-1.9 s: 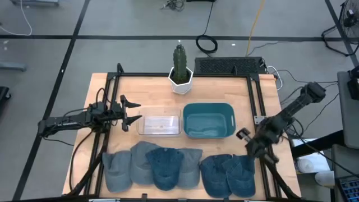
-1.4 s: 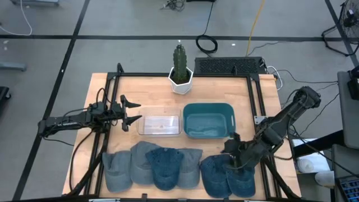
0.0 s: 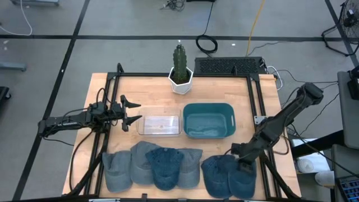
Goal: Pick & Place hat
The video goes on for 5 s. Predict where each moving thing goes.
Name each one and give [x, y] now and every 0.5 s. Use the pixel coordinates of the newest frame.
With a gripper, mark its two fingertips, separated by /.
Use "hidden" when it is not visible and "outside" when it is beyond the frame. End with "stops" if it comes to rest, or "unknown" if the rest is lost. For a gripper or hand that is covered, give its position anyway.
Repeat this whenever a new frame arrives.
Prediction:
dark blue baseball cap: [242, 178] [234, 169] [231, 165] [224, 157] [210, 137] [200, 123] [193, 116] [189, 112] [190, 116] [192, 118] [190, 121]
robot's left gripper: [141, 106]/[142, 117] [141, 106]/[142, 117] [141, 106]/[142, 117] [141, 106]/[142, 116] [137, 101]/[137, 111] [141, 103]/[140, 111] [145, 110]/[141, 119] [162, 120]/[160, 132] [177, 119]/[176, 132] [174, 114]/[175, 127] [174, 115]/[175, 127]
robot's right gripper: [238, 170]/[238, 170] [237, 164]/[237, 164] [236, 163]/[236, 163] [232, 160]/[232, 160] [218, 135]/[218, 135] [203, 118]/[203, 118] [197, 112]/[198, 112] [195, 112]/[195, 111] [196, 118]/[196, 118] [198, 120]/[198, 120] [199, 120]/[199, 120]

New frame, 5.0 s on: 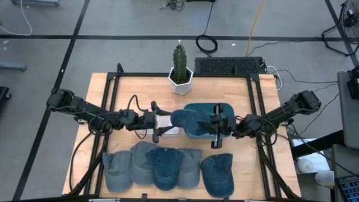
dark blue baseball cap: [190, 121] [186, 121] [183, 120] [181, 122] [183, 123] [167, 102] [164, 109] [161, 117] [162, 120] stops
robot's left gripper: [174, 115]/[175, 127] [174, 117]/[174, 129] [174, 117]/[174, 129] [174, 126]/[174, 128] [174, 129]/[174, 129] [157, 113]/[157, 113] [141, 105]/[142, 105] [149, 126]/[149, 126] [155, 126]/[155, 126] [154, 125]/[156, 130] [146, 114]/[149, 121]
robot's right gripper: [199, 120]/[199, 120] [192, 121]/[192, 121] [189, 119]/[189, 119] [189, 123]/[189, 123] [188, 134]/[189, 123] [205, 130]/[212, 114] stops

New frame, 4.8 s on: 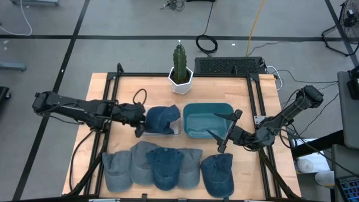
dark blue baseball cap: [162, 120] [161, 119] [161, 119] [161, 119] [161, 119] [161, 119] [162, 122] [161, 125] [158, 126] [158, 128] [156, 130]
clear plastic container: [159, 122] [159, 122] [159, 122] [159, 122] [159, 122] [159, 122] [159, 124] [159, 126] [158, 127] [157, 130] [155, 131]
robot's left gripper: [150, 120]/[152, 127] [145, 103]/[149, 110] [156, 111]/[156, 111] [164, 117]/[164, 119] [163, 114]/[164, 123] [161, 110]/[162, 118] [162, 117]/[162, 117] [163, 116]/[163, 116] [159, 116]/[159, 116] [159, 117]/[159, 119] [156, 127]/[156, 127]

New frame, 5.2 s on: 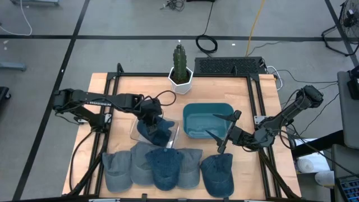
dark blue baseball cap: [155, 131] [153, 132] [155, 130] [155, 130] [155, 129] [156, 128] [158, 124] stops
clear plastic container: [155, 131] [155, 131] [155, 129] [155, 128] [156, 128] [157, 127] [159, 122] stops
robot's left gripper: [155, 125]/[155, 125] [156, 125]/[156, 125] [158, 119]/[159, 120] [156, 126]/[156, 133] [149, 142]/[147, 147] [151, 143]/[151, 143] [160, 134]/[160, 136] [163, 135]/[163, 136] [162, 131]/[161, 133] [155, 121]/[155, 122] [155, 121]/[155, 123]
robot's right gripper: [206, 130]/[213, 115] [206, 130]/[213, 115] [206, 130]/[213, 115] [206, 130]/[213, 115] [206, 130]/[213, 116] [206, 130]/[213, 116] [206, 130]/[213, 116] [205, 136]/[210, 121] [212, 156]/[213, 140] [226, 182]/[222, 172] [223, 190]/[222, 190]

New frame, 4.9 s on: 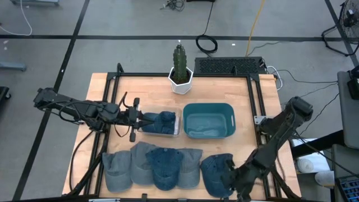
dark blue baseball cap: [217, 175] [217, 173] [217, 167] [220, 160] [220, 163] [218, 169] [218, 170] [218, 170] [218, 170] [218, 170] [218, 174]
robot's right gripper: [225, 188]/[225, 188] [209, 182]/[209, 182] [211, 149]/[211, 149] [221, 150]/[221, 150] [241, 150]/[241, 150] [226, 180]/[226, 180] [226, 188]/[225, 186] [211, 193]/[207, 183] [234, 176]/[235, 167] [236, 179]/[236, 171] [235, 191]/[235, 184]

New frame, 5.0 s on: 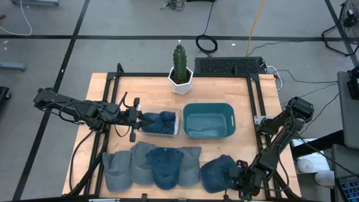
dark blue baseball cap: [218, 174] [218, 175] [217, 175] [218, 179] [206, 162] [194, 146] [194, 135] [194, 124] [189, 122] [189, 121] [191, 118]
robot's left gripper: [155, 121]/[155, 123] [155, 121]/[155, 123] [155, 121]/[155, 123] [155, 121]/[155, 123] [155, 121]/[155, 123] [156, 122]/[155, 123] [159, 122]/[159, 124] [166, 110]/[167, 114] [173, 107]/[173, 112] stops
robot's right gripper: [235, 191]/[235, 184] [232, 189]/[232, 182] [230, 185]/[230, 184] [228, 188]/[228, 188] [219, 168]/[219, 168] [208, 152]/[208, 152] [204, 147]/[204, 147] [207, 133]/[207, 133] [202, 126]/[202, 126] [202, 123]/[202, 123] [204, 121]/[204, 121]

